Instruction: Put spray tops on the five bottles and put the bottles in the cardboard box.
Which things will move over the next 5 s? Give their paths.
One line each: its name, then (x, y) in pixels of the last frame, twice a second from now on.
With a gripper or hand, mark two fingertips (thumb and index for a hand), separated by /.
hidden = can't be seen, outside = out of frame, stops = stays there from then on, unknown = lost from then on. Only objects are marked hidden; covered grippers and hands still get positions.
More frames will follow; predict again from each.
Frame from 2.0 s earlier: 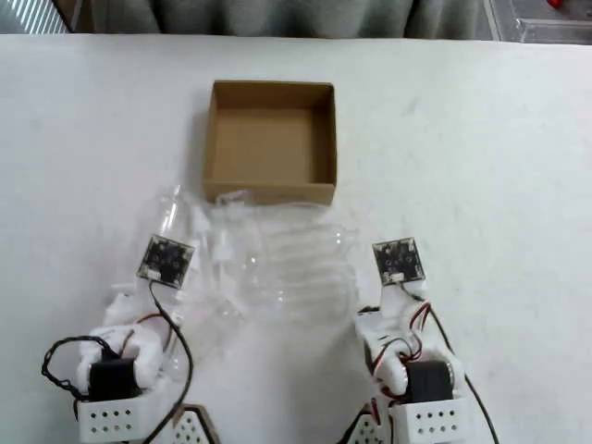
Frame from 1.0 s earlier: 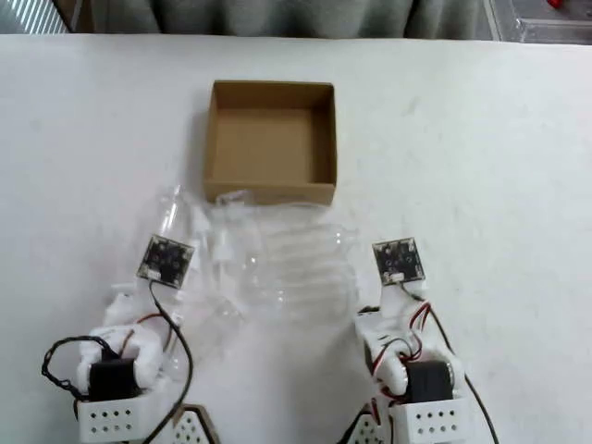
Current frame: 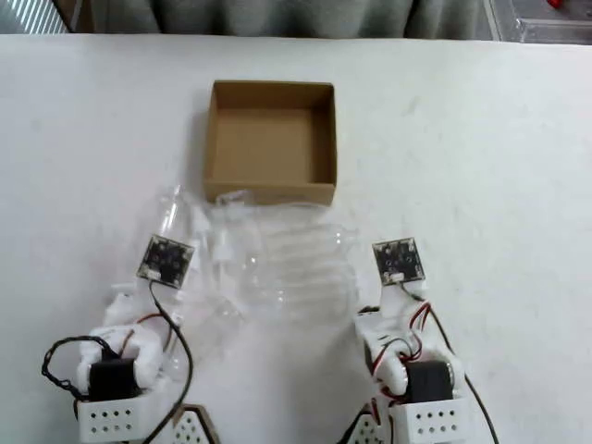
left gripper: (163, 266)/(170, 268) (160, 261)/(168, 263) (143, 249)/(162, 252) (112, 236)/(156, 239) (114, 215)/(163, 218) (126, 209)/(174, 214) (136, 214)/(181, 224) (142, 213)/(186, 223) (147, 210)/(190, 224) (149, 206)/(192, 222) (151, 202)/(195, 219)
right gripper: (386, 277)/(393, 275) (391, 276)/(398, 274) (399, 275)/(406, 274) (401, 275)/(409, 274) stops

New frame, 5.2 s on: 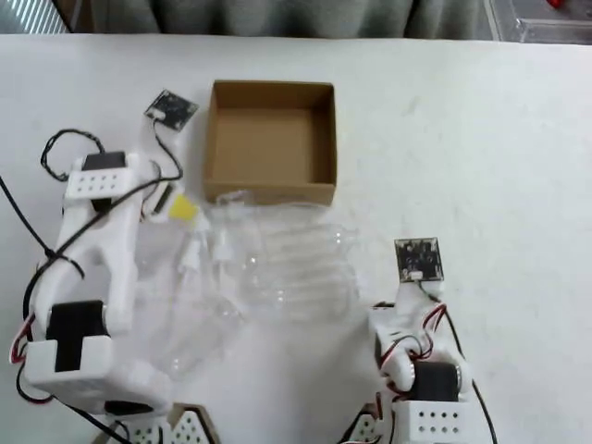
clear plastic bottle: (166, 232) (166, 233) (165, 234) (165, 234) (164, 234) (161, 233) (152, 233) (134, 234) (115, 235) (105, 234) (102, 232)
left gripper: (152, 201)/(196, 217) (153, 204)/(197, 220) (154, 207)/(197, 222) (154, 207)/(196, 223) (153, 206)/(196, 221) (151, 204)/(194, 220) (141, 206)/(184, 220) (120, 209)/(160, 215) (98, 212)/(137, 209) (86, 211)/(123, 205) (81, 208)/(117, 201)
right gripper: (404, 273)/(412, 272) (404, 273)/(412, 272) (404, 273)/(412, 272) (404, 273)/(412, 272) (404, 273)/(412, 272) (404, 273)/(412, 272) (405, 272)/(412, 272) (407, 271)/(414, 271) (409, 270)/(416, 270) (382, 249)/(390, 248) (324, 218)/(332, 216)

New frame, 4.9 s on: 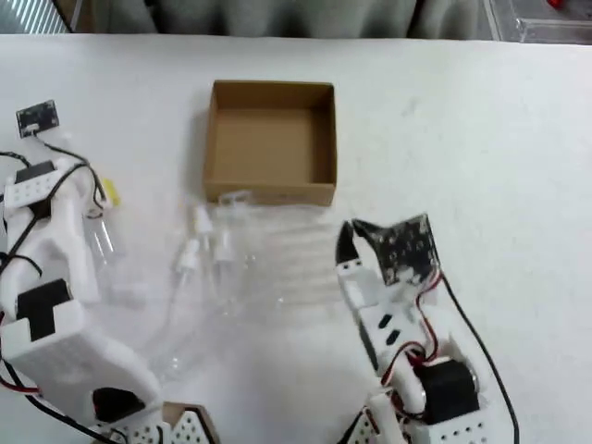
clear plastic bottle: (102, 232) (101, 231) (103, 232) (104, 232) (104, 232) (104, 232) (104, 232) (104, 232) (113, 229) (150, 211) (191, 200)
white spray top: (205, 231) (205, 231) (205, 231) (205, 231) (204, 231) (203, 231) (203, 231) (204, 217) (226, 163) (318, 148) (351, 145)
left gripper: (81, 209)/(117, 202) (81, 207)/(117, 199) (83, 208)/(120, 202) (83, 209)/(120, 203) (83, 209)/(120, 203) (83, 209)/(120, 203) (83, 209)/(120, 203) (84, 209)/(121, 204) (93, 203)/(132, 198) (132, 168)/(181, 166) (178, 161)/(227, 174)
right gripper: (346, 221)/(353, 220) (245, 208)/(254, 203) (191, 206)/(204, 197) (188, 211)/(208, 199) (189, 214)/(209, 203) (189, 217)/(209, 207) (191, 219)/(209, 210) (195, 204)/(208, 197) (217, 148)/(233, 141) (310, 127)/(328, 122) (341, 142)/(361, 138)

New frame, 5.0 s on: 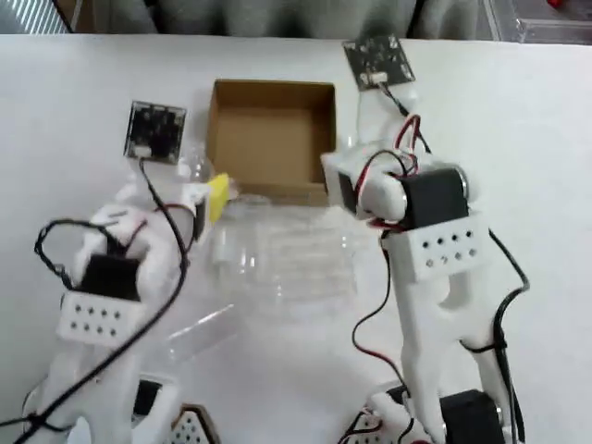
clear plastic bottle: (191, 200) (212, 190) (219, 208) (218, 216) (217, 217) (217, 218) (217, 218) (214, 213) (207, 201) (203, 187) (211, 170)
white spray top: (351, 145) (317, 67) (281, 44) (277, 47) (271, 73) (254, 107) (225, 152) (217, 167) (206, 150) (200, 132) (209, 115)
left gripper: (178, 161)/(227, 174) (197, 155)/(253, 167) (205, 176)/(260, 187) (205, 185)/(260, 194) (204, 186)/(260, 195) (204, 186)/(259, 195) (203, 186)/(259, 195) (199, 178)/(256, 187) (189, 161)/(246, 170) (184, 144)/(240, 152) (191, 131)/(247, 137)
right gripper: (341, 142)/(361, 138) (304, 46)/(336, 40) (274, 18)/(309, 16) (273, 19)/(309, 20) (264, 50)/(299, 51) (244, 89)/(277, 85) (210, 145)/(252, 129) (214, 183)/(260, 159) (236, 211)/(261, 199) (245, 241)/(251, 238) (207, 267)/(212, 262)

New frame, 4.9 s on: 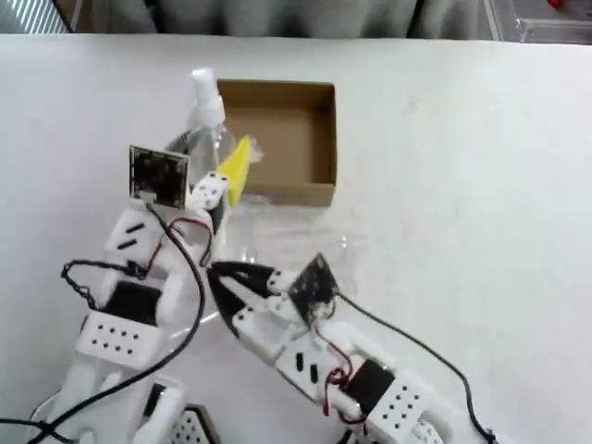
clear plastic bottle: (213, 168) (206, 176) (208, 192) (209, 208) (211, 210) (213, 206) (216, 193) (227, 140) (244, 104) (251, 99) (243, 94)
white spray top: (211, 113) (203, 123) (204, 140) (204, 158) (198, 167) (194, 175) (191, 168) (209, 100) (230, 56) (240, 55) (232, 54)
left gripper: (192, 130)/(248, 136) (186, 133)/(243, 140) (186, 151)/(247, 159) (185, 168)/(249, 178) (179, 171)/(245, 180) (176, 173)/(244, 179) (172, 167)/(245, 169) (192, 113)/(254, 116) (215, 80)/(266, 83) (227, 79)/(270, 83) (221, 77)/(260, 79)
right gripper: (207, 268)/(213, 263) (204, 264)/(210, 258) (204, 263)/(210, 257) (206, 259)/(212, 252) (210, 252)/(217, 246) (218, 244)/(224, 238) (227, 236)/(233, 231) (256, 218)/(261, 213) (274, 205)/(279, 202) stops

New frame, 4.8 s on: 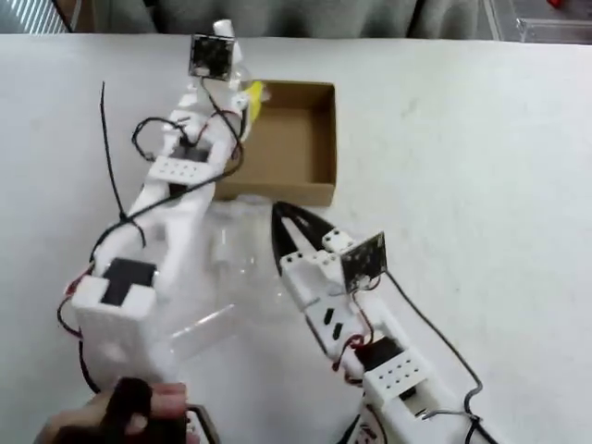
left gripper: (220, 78)/(260, 80) (222, 75)/(261, 78) (224, 73)/(261, 75) (224, 69)/(261, 71) (223, 68)/(260, 68) (223, 68)/(260, 68) (222, 68)/(275, 79) (222, 68)/(282, 83) (222, 72)/(282, 87) (213, 71)/(276, 88) (204, 70)/(271, 85)
human hand: (193, 439)/(139, 423) (195, 417)/(146, 405) (197, 395)/(153, 388) (191, 405)/(155, 379) (191, 418)/(160, 372) (196, 420)/(187, 367) (193, 427)/(188, 372) (190, 430)/(186, 373) (180, 435)/(176, 374) (159, 442)/(164, 379) (148, 442)/(154, 437)

